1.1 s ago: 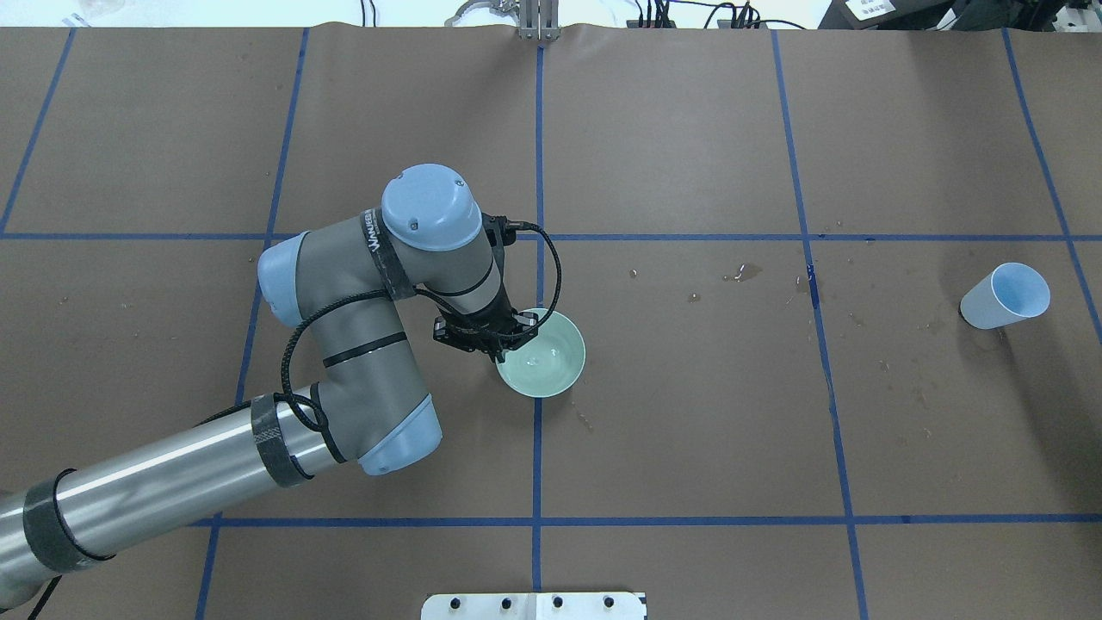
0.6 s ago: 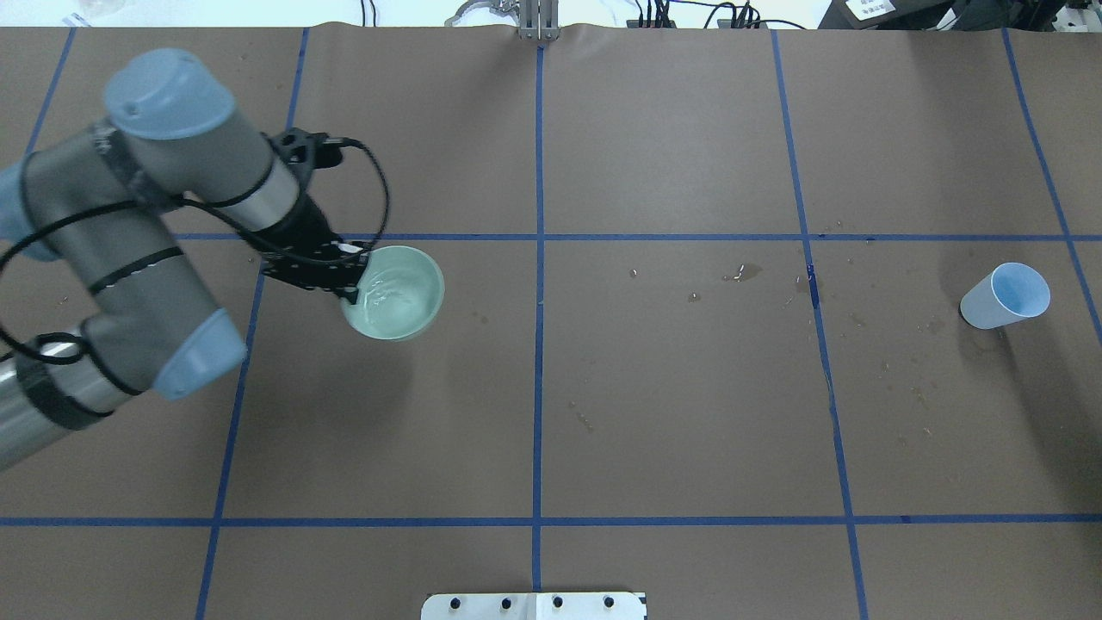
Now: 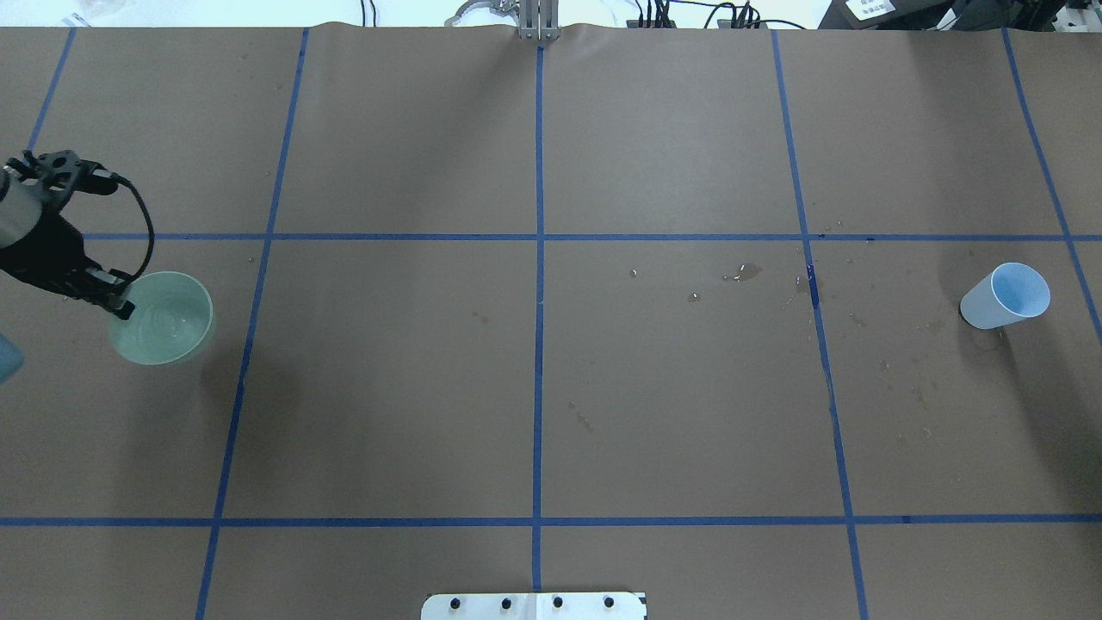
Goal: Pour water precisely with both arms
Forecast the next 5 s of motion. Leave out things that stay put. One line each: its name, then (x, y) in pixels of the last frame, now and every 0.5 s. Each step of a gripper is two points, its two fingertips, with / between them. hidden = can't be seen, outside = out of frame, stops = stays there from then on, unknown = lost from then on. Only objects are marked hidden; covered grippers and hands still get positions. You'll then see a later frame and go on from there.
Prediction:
pale green bowl: (162, 319) (109, 318) (73, 318) stops
robot's left gripper: (135, 311)/(136, 311) (45, 307)/(47, 307) (26, 309)/(36, 311) outside/(23, 290) outside outside outside outside outside outside outside

